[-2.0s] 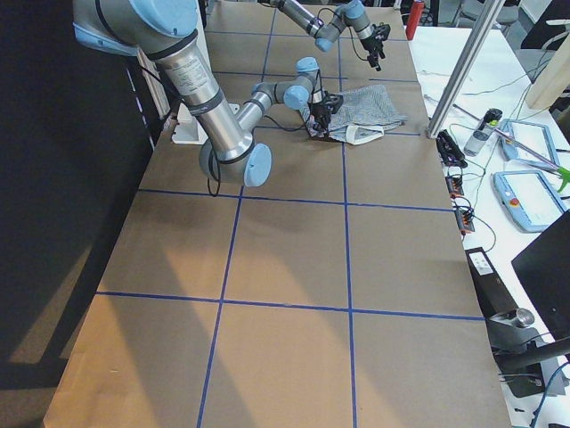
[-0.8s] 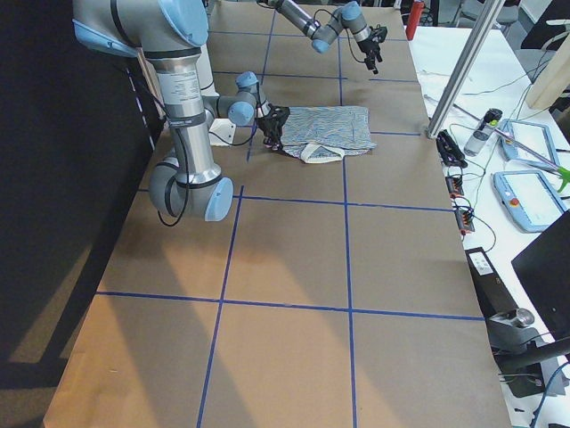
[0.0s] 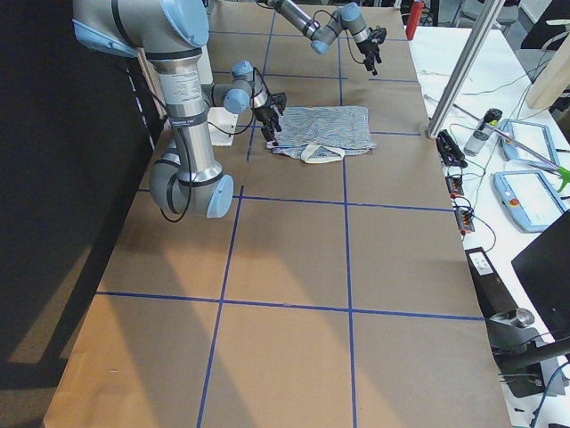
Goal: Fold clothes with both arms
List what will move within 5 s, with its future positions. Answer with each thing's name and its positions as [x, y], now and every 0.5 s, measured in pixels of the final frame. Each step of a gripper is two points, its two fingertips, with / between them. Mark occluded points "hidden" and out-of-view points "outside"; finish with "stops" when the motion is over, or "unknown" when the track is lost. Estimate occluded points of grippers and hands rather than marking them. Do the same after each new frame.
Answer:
robot's right gripper: [280, 133]/[277, 146] [269, 134]/[271, 143] [265, 138]/[268, 143] [265, 139]/[268, 142] [266, 141]/[268, 143] [270, 142]/[271, 142] stops

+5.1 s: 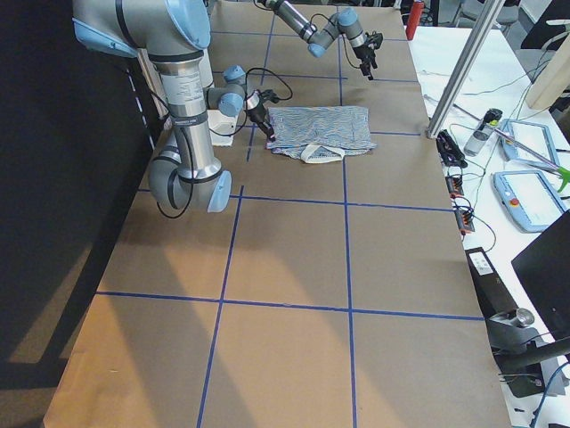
robot's right gripper: [272, 140]/[274, 142] [271, 140]/[274, 142] [272, 141]/[274, 143] [280, 144]/[280, 144] [274, 161]/[274, 161] [265, 163]/[267, 166] [279, 151]/[281, 157] [299, 139]/[302, 147] [301, 140]/[305, 149] [297, 145]/[301, 154] [296, 149]/[300, 156]

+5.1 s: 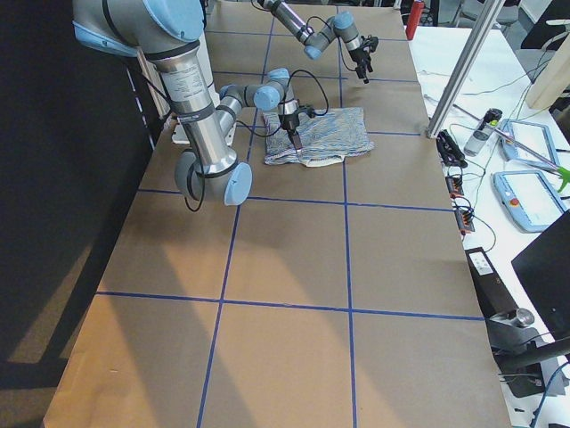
robot's left gripper: [370, 74]/[366, 85] [370, 75]/[366, 85] [370, 75]/[366, 85] [370, 75]/[366, 85] [370, 75]/[366, 85] [370, 75]/[366, 85] [370, 75]/[365, 85] [370, 75]/[365, 85] [370, 75]/[365, 85] [362, 77]/[359, 85] [332, 84]/[329, 88]
robot's right gripper: [295, 150]/[300, 157] [299, 156]/[305, 163] [304, 170]/[310, 176] [313, 147]/[318, 156] [322, 130]/[325, 139] [322, 140]/[326, 148] [321, 147]/[325, 155] [325, 153]/[329, 160] [335, 168]/[341, 175] [329, 151]/[335, 162] [315, 136]/[315, 152]

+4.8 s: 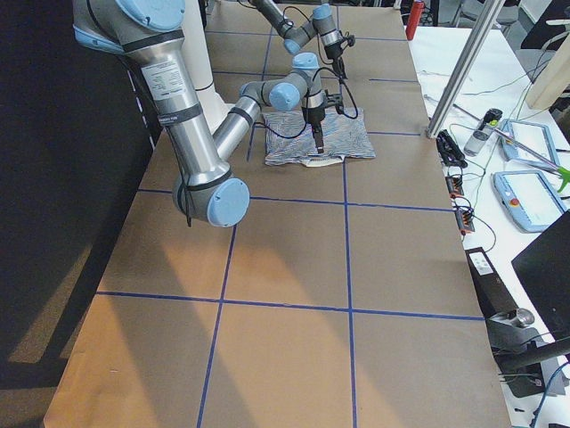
robot's left gripper: [345, 81]/[343, 86] [308, 91]/[307, 94] [281, 104]/[283, 107] [272, 109]/[275, 112] [266, 112]/[269, 115] stops
robot's right gripper: [319, 140]/[322, 154] [310, 135]/[309, 153] [309, 133]/[304, 152] stops

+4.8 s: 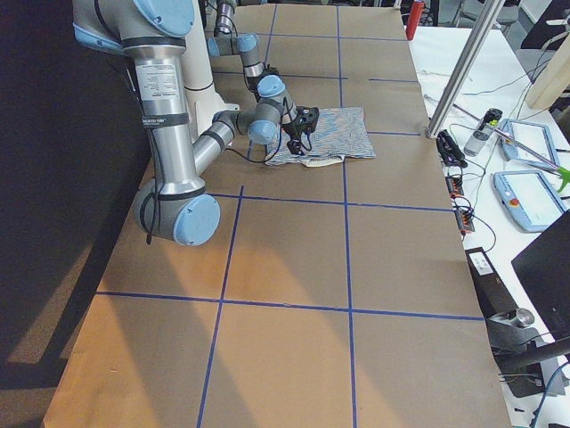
striped shirt with white collar: [317, 136] [317, 136] [317, 136] [317, 136] [317, 136] [317, 136] [317, 136] [318, 136] [319, 136] [310, 133] [294, 128]
robot's left gripper: [264, 115]/[267, 117] [265, 116]/[267, 117] [266, 116]/[266, 116] [266, 116]/[266, 116] [266, 116]/[266, 116] [266, 116]/[266, 116] [266, 116]/[266, 117] [266, 116]/[266, 116] [266, 113]/[266, 113] [270, 108]/[270, 108] [266, 81]/[267, 81]
robot's right gripper: [308, 135]/[303, 155] [308, 136]/[303, 155] [305, 134]/[300, 152] [291, 130]/[283, 145] [284, 144]/[275, 154] [282, 150]/[272, 159] [279, 152]/[271, 160] [277, 154]/[273, 158] [279, 149]/[278, 150] [280, 141]/[279, 142] [265, 113]/[264, 114]

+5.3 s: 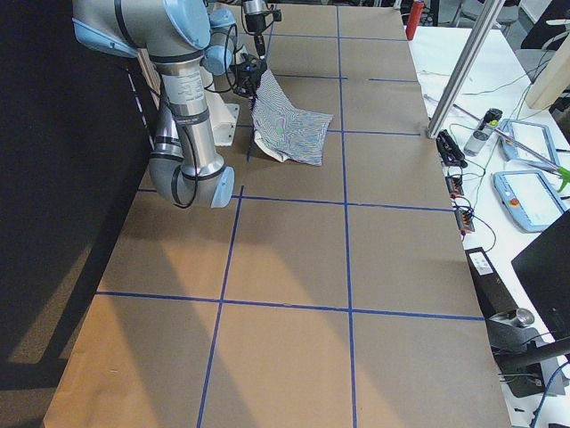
striped shirt with white collar: [286, 126] [287, 128] [296, 131] [300, 133] [302, 136] [304, 137] [305, 138] [305, 138] [310, 140] [316, 143] [320, 144]
robot's left gripper: [264, 68]/[264, 68] [284, 75]/[284, 75] [313, 81]/[314, 81] [326, 98]/[327, 98] [332, 109]/[332, 110] [333, 108]/[333, 109] [338, 92]/[337, 101] [338, 89]/[337, 98] stops
robot's right gripper: [256, 102]/[255, 103] [262, 112]/[261, 113] [288, 123]/[287, 124] [311, 138]/[310, 139] [320, 147]/[319, 148] [323, 147]/[321, 150] [325, 131]/[318, 143] [315, 123]/[309, 137] [315, 132]/[310, 145] [331, 149]/[327, 159] [355, 146]/[351, 158]

